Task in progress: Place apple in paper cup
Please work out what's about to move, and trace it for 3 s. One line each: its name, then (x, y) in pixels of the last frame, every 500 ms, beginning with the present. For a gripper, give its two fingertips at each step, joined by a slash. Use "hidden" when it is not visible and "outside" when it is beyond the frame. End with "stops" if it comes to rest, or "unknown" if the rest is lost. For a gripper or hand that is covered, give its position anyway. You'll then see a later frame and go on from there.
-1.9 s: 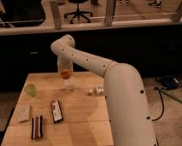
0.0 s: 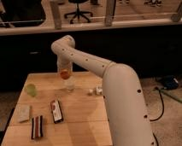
red apple: (65, 74) (65, 74) (66, 75) (67, 75) (70, 81) stops
robot's right gripper: (66, 75)/(61, 75) (67, 75)/(60, 75) (71, 75)/(56, 75) (73, 76)/(55, 75) stops

